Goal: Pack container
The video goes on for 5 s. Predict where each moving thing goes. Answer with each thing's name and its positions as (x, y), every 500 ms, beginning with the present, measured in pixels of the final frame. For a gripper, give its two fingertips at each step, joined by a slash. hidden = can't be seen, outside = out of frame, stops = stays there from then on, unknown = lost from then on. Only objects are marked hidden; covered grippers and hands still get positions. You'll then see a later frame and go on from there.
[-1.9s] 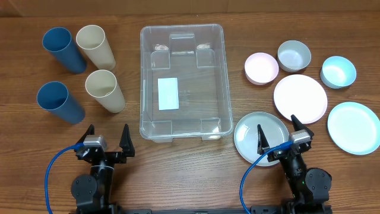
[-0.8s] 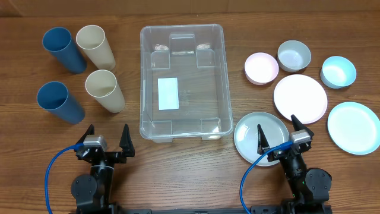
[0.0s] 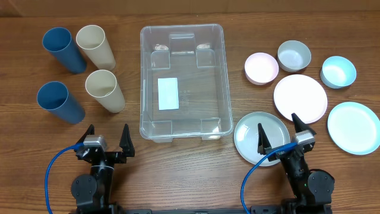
grey plate: (262, 139) (262, 139) (262, 139) (262, 139) (262, 139) (262, 139) (261, 137) (260, 133) (260, 125) (256, 116) (231, 105)
robot's right gripper: (260, 124)/(291, 115) (274, 115)/(308, 111) (262, 125)/(292, 131) (272, 138)/(297, 159) (270, 151)/(285, 167) (268, 150)/(278, 163) (267, 156)/(277, 169) (267, 161)/(269, 163) (267, 160)/(267, 160) (286, 133)/(286, 133) (311, 88)/(311, 88)

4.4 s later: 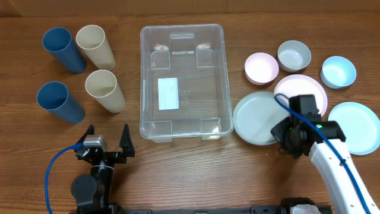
grey plate: (261, 118) (236, 107) (211, 97) (188, 90) (178, 101) (176, 106) (180, 108) stops
robot's right gripper: (282, 138)/(282, 138) (309, 106)/(309, 106) (266, 78)/(266, 78) (217, 93)/(217, 93) (207, 101)/(207, 101) (202, 105)/(202, 105) (205, 104)/(206, 104) (204, 106)/(210, 105) (210, 98)/(233, 97) (290, 81)/(312, 96) (359, 116)/(370, 140)

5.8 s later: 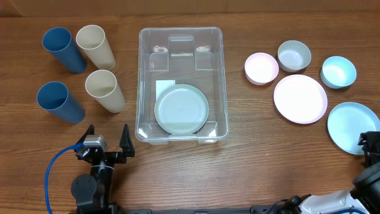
light blue plate: (354, 128) (354, 128) (361, 120) (357, 105) (305, 62) (220, 59) (187, 78) (183, 97) (180, 108) stops
robot's right gripper: (360, 147)/(364, 164) (353, 154)/(355, 164) (355, 159)/(355, 159) outside (330, 81)/(330, 81) (246, 65)/(246, 65) (211, 80)/(211, 80) (215, 101)/(215, 101) (201, 105)/(212, 105) (199, 106)/(214, 105) (231, 72)/(250, 74)

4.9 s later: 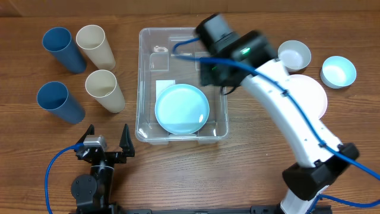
pale pink plate: (300, 99) (300, 99) (295, 100) (290, 101) (275, 98) (245, 87) (216, 76) (185, 91) (182, 105) (183, 108) (183, 108)
robot's right gripper: (211, 76)/(229, 76) (315, 81)/(330, 92) (301, 114)/(313, 125) (301, 124)/(302, 124) (300, 130)/(300, 130) (324, 100)/(324, 100) (254, 88)/(254, 88) (208, 100)/(208, 100) (209, 110)/(209, 110) (203, 112)/(212, 112) (236, 54)/(255, 59)

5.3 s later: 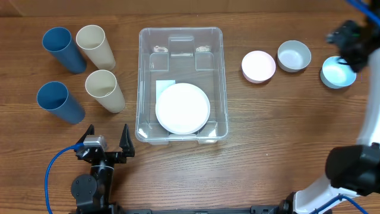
light blue bowl: (338, 72) (338, 72) (337, 72) (340, 70) (315, 64) (245, 55) (190, 50) (193, 59) (196, 67) stops
robot's right gripper: (337, 42)/(353, 61) (355, 71)/(364, 90) (344, 79)/(349, 90) (340, 93)/(340, 93) (364, 51)/(364, 51) (233, 38)/(233, 38) (207, 51)/(207, 51) (206, 55)/(214, 55) (206, 58)/(215, 56) (263, 33)/(280, 39) (264, 70)/(278, 78)

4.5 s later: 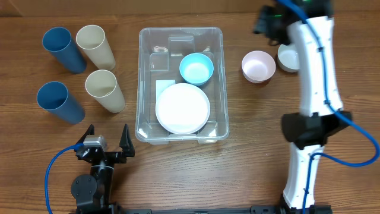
pale pink bowl: (258, 67) (258, 67) (254, 71) (227, 43) (190, 34) (198, 59) (197, 66) stops
robot's right gripper: (263, 33)/(280, 39) (264, 70)/(278, 78) (267, 81)/(267, 81) (288, 33)/(288, 33) (212, 38)/(212, 38) (214, 58)/(218, 58) (208, 59)/(219, 58) (208, 59)/(208, 59) (209, 72)/(209, 72) (209, 69)/(209, 69) (235, 31)/(249, 32)

